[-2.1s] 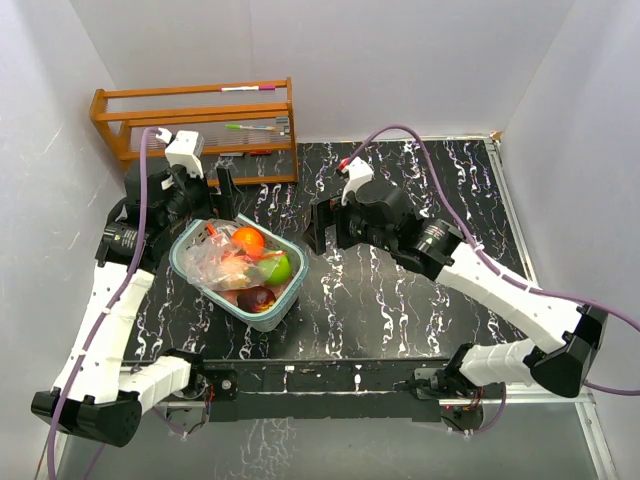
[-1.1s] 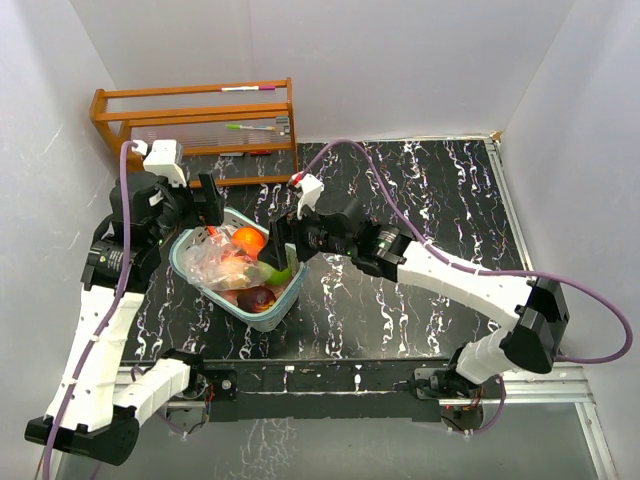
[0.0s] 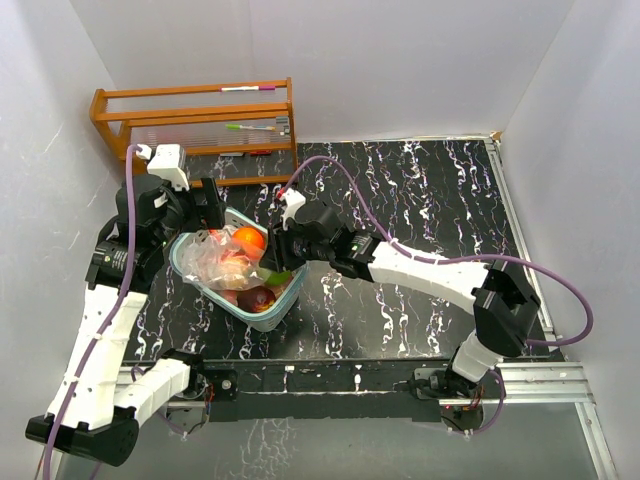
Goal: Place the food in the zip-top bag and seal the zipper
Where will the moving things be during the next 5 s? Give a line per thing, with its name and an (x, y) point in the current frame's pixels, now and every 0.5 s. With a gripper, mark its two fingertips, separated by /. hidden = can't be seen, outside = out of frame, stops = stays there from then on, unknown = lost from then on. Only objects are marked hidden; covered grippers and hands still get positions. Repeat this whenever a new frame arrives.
clear zip-top bag with red zipper: (224, 260) (272, 238) (329, 221) (377, 228) (345, 254) (341, 265) (344, 266) (344, 266) (344, 266) (345, 266) (357, 252)
robot's left gripper: (182, 203)/(224, 202) (179, 203)/(221, 201) (187, 202)/(227, 199) (204, 201)/(241, 197) (215, 203)/(249, 199) (216, 205)/(251, 202) (222, 203)/(255, 200) (225, 203)/(258, 201) (226, 203)/(259, 201) (232, 203)/(264, 201) (262, 189)/(286, 190)
robot's right gripper: (260, 263)/(268, 259) (297, 233)/(301, 230) (370, 225)/(376, 225) (412, 217)/(419, 218) (349, 267)/(381, 260) (352, 261)/(391, 257) (378, 252)/(414, 257) (377, 267)/(402, 274) (369, 268)/(390, 275) (372, 274)/(382, 277) (389, 238)/(391, 238)

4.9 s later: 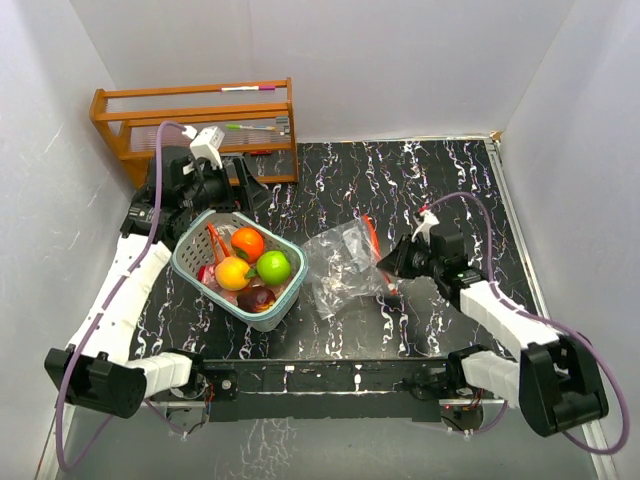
clear zip-top bag with red zipper: (346, 265) (387, 216) (398, 229) (395, 231) (392, 235) (397, 243) (399, 248) (400, 251) (397, 247) (393, 242) (390, 241)
robot's left gripper: (246, 195)/(272, 194) (315, 203)/(335, 204) (358, 222)/(378, 222) (382, 200)/(401, 196) (398, 210)/(417, 207) (400, 221)/(411, 220) (402, 227)/(404, 227) (386, 241)/(388, 241) (391, 235)/(392, 235) (384, 234)/(385, 234) (379, 235)/(380, 236)
robot's right gripper: (378, 263)/(380, 263) (421, 222)/(423, 222) (425, 229)/(427, 229) (421, 231)/(423, 230) (416, 231)/(418, 231) (415, 231)/(417, 231) (414, 232)/(421, 231) (393, 234)/(427, 233) (397, 237)/(420, 237) (417, 235)/(419, 235) (398, 221)/(415, 220)

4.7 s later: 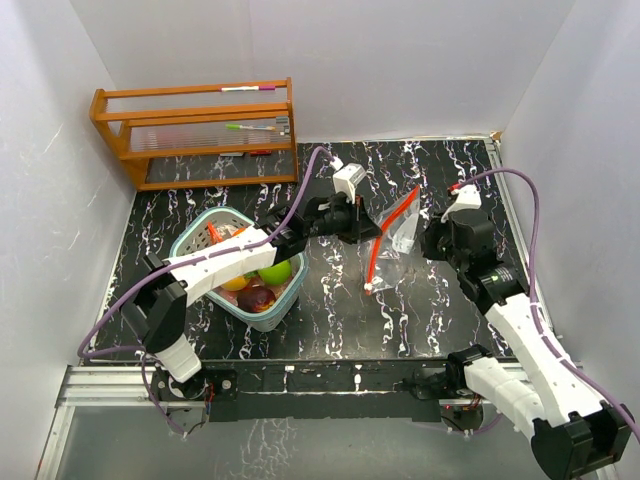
clear zip-top bag with red zipper: (391, 241) (390, 242) (388, 244) (382, 250) (383, 256) (382, 255) (377, 248) (373, 240) (371, 242) (371, 251) (373, 255)
robot's left gripper: (381, 233)/(382, 233) (379, 235)/(380, 235) (380, 238)/(381, 238) (382, 237)/(383, 238) (362, 234)/(363, 235) (343, 228)/(344, 228) (354, 225)/(356, 225) (369, 226)/(370, 226) (373, 229)/(374, 229) (365, 226)/(366, 226) (335, 225)/(337, 226)
robot's right gripper: (419, 235)/(421, 235) (391, 217)/(407, 216) (394, 211)/(405, 211) (398, 216)/(407, 217) (430, 233)/(439, 235) (422, 235)/(437, 237) (387, 218)/(404, 217) (379, 213)/(395, 214) (382, 212)/(396, 213) (401, 227)/(403, 227) (432, 242)/(434, 243)

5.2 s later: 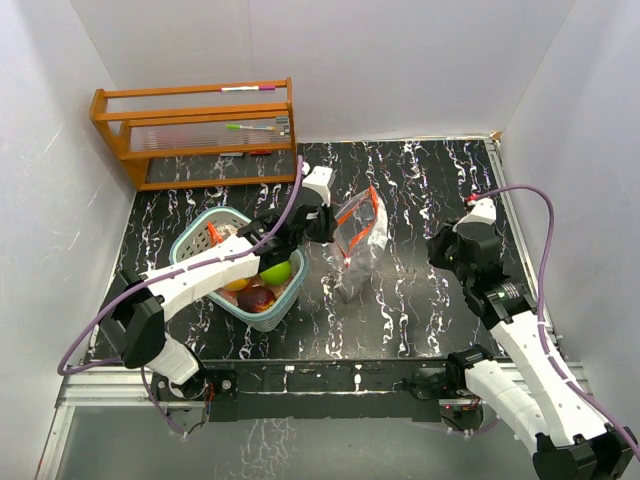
clear zip-top bag with red zipper: (357, 240) (356, 231) (324, 171) (271, 142) (225, 139) (199, 143) (206, 148) (238, 175) (272, 222) (289, 244) (292, 251)
light blue plastic basket: (239, 270) (239, 270) (239, 270) (239, 270) (239, 270) (252, 265) (329, 243) (370, 244) (377, 248) stops
orange fruit with green leaves: (247, 243) (247, 243) (247, 243) (247, 243) (247, 243) (258, 241) (338, 224) (383, 230) (392, 235) stops
green round fruit: (273, 267) (273, 267) (273, 267) (273, 267) (273, 267) (285, 266) (355, 257) (389, 266) (395, 271) stops
yellow round fruit: (232, 273) (232, 273) (232, 273) (232, 273) (232, 273) (245, 269) (321, 245) (359, 243) (366, 245) stops
dark red apple: (256, 299) (256, 299) (256, 299) (256, 299) (256, 299) (266, 295) (325, 277) (352, 274) stops
clear zip bag with pink contents: (230, 266) (230, 266) (230, 266) (230, 266) (230, 266) (244, 261) (330, 234) (371, 234) (377, 238) stops
robot's left gripper: (335, 224)/(337, 224) (337, 216)/(339, 216) (302, 158)/(303, 158) (244, 131)/(246, 131) (197, 136)/(199, 136) (176, 146)/(178, 146) (181, 149)/(183, 148) (219, 168)/(221, 168) (256, 211)/(258, 211) (275, 231)/(277, 232) (280, 237)/(281, 237)
robot's right gripper: (428, 241)/(430, 242) (393, 227)/(406, 227) (378, 225)/(391, 223) (312, 252)/(328, 246) (284, 250)/(301, 243) (288, 248)/(293, 246) (372, 237)/(379, 237) (417, 268)/(429, 271) (399, 238)/(431, 241) (383, 225)/(418, 226) (376, 230)/(404, 228)

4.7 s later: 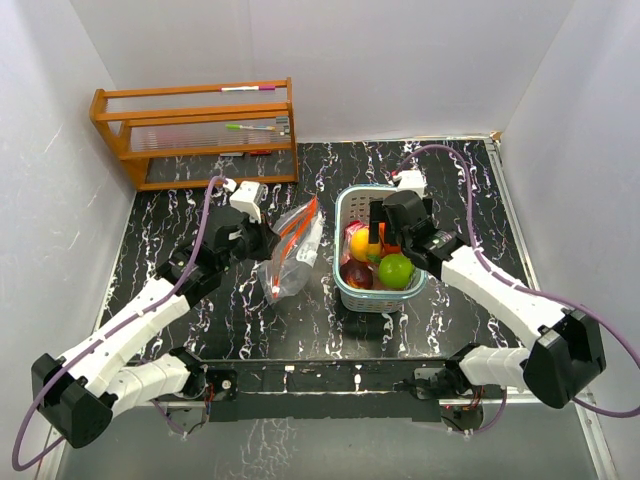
clear zip-top bag with red zipper: (292, 250) (291, 251) (291, 253) (295, 246) (299, 238) (297, 246) (297, 250) (302, 241) (306, 234) stops
orange fruit with green leaves: (392, 235) (389, 231) (386, 226) (341, 231) (307, 236) (316, 233) (326, 228) (321, 230) (311, 240) (313, 241) (319, 237)
robot's left gripper: (278, 236)/(279, 236) (280, 236)/(282, 237) (285, 237)/(286, 238) (287, 236)/(288, 236) (287, 228)/(289, 228) (293, 234)/(294, 234) (290, 237)/(292, 237) (292, 222)/(293, 222) (295, 231)/(296, 230) (293, 223)/(294, 223) (293, 234)/(293, 234)
robot's right gripper: (375, 227)/(408, 226) (379, 230)/(404, 229) (371, 218)/(396, 216) (313, 218)/(328, 214) (302, 227)/(318, 226) (312, 230)/(331, 232) (325, 218)/(341, 219) (312, 228)/(323, 228) (311, 230)/(318, 229) (312, 239)/(323, 241) (309, 230)/(322, 232)

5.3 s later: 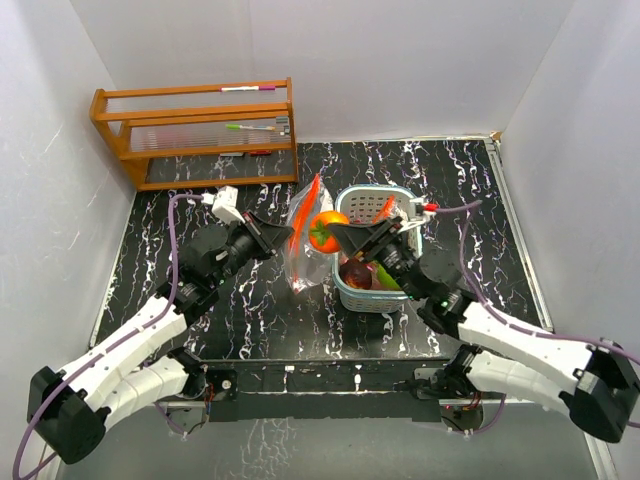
clear zip-top bag with red zipper: (309, 233) (308, 229) (305, 229) (283, 222) (275, 222) (292, 232) (298, 232) (300, 233) (302, 232) (298, 231) (295, 234)
orange fruit with green leaves: (329, 231) (313, 232) (307, 230) (304, 236) (319, 244) (362, 256) stops
robot's right gripper: (330, 223)/(341, 222) (317, 224)/(327, 221) (311, 221)/(318, 220) (298, 231)/(312, 233) (314, 227)/(328, 228) (354, 245)/(374, 248) (351, 231)/(388, 233) (303, 230)/(334, 221) (294, 234)/(317, 223) (292, 238)/(312, 231) (297, 231)/(301, 229)

